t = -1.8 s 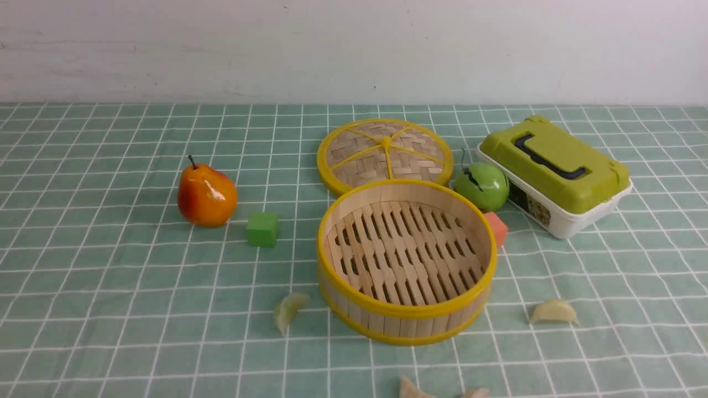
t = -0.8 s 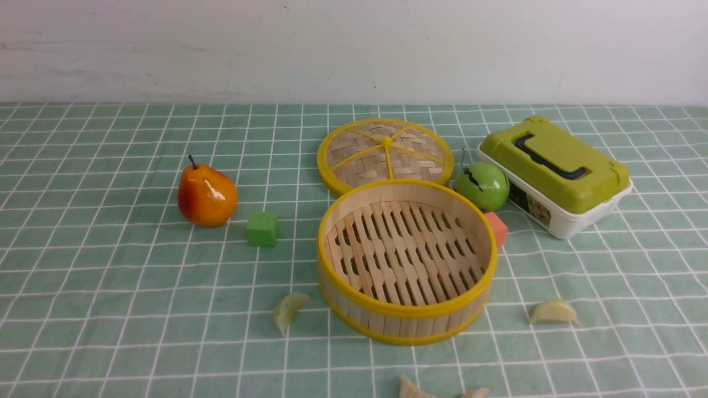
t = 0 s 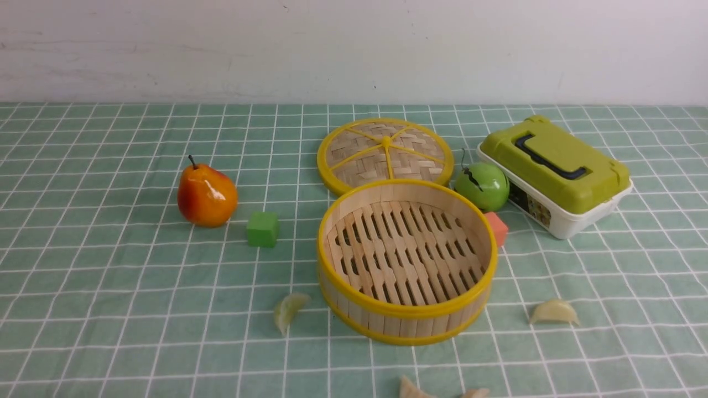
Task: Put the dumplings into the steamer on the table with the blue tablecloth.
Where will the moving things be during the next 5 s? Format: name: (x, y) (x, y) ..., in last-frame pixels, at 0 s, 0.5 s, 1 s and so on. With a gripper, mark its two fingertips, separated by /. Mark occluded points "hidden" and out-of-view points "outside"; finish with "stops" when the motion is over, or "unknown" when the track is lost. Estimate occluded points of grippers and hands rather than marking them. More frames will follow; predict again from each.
pale green dumpling: (290, 311) (290, 311) (290, 311) (290, 311) (290, 311) hidden hidden (414, 238) stops
robot's left gripper: outside outside/(47, 386) (18, 311)/(24, 304) (136, 320)/(136, 320) (240, 286)/(260, 292) (264, 312)/(304, 326) (293, 242)/(310, 247) (411, 220)/(428, 221) (386, 213)/(431, 220) (387, 219)/(434, 249) (364, 346)/(367, 396)
robot's right gripper: outside outside outside (660, 376)/(660, 376) (632, 392)/(633, 391) (632, 389)/(634, 387) (630, 380)/(633, 378) (626, 381)/(629, 378) outside outside (614, 396)/(622, 391)

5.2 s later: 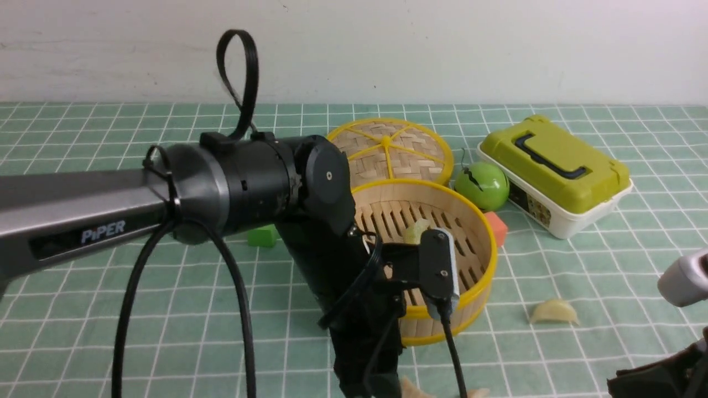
white dumpling: (415, 391) (415, 391) hidden (448, 280) (364, 217) (362, 234) stops
beige dumpling: (475, 395) (475, 395) (475, 395) (475, 395) (475, 395) (475, 395) hidden hidden hidden (418, 255) (404, 264)
robot's left gripper: (393, 358)/outside (422, 376)/outside outside (457, 272)/(470, 283) (367, 221)/(381, 224) (348, 189)/(384, 199) (258, 26)/(258, 26) (52, 357)/(52, 357) outside stops
robot's right gripper: (613, 395)/(622, 390) (612, 394)/(622, 388) (612, 395)/(622, 389) (612, 395)/(622, 389) (609, 395)/(620, 388) outside (530, 372)/(532, 371) outside/(490, 380) (455, 394)/(472, 385) (376, 221)/(392, 213) (384, 263)/(414, 249)

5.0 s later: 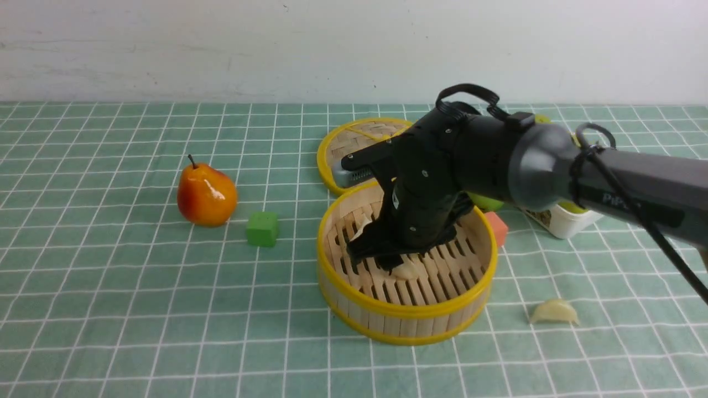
pale yellow dumpling: (554, 313) (554, 313) (554, 313) (519, 296) (483, 278) (448, 261) stops
robot's right gripper: (384, 263)/(414, 249) (544, 259)/(584, 234) (546, 304)/(566, 273) (551, 310)/(555, 301) (446, 213)/(456, 206) (428, 251)/(446, 242) (431, 189)/(457, 180) (537, 190)/(543, 186) (616, 203)/(622, 198) (637, 195)/(638, 195) outside

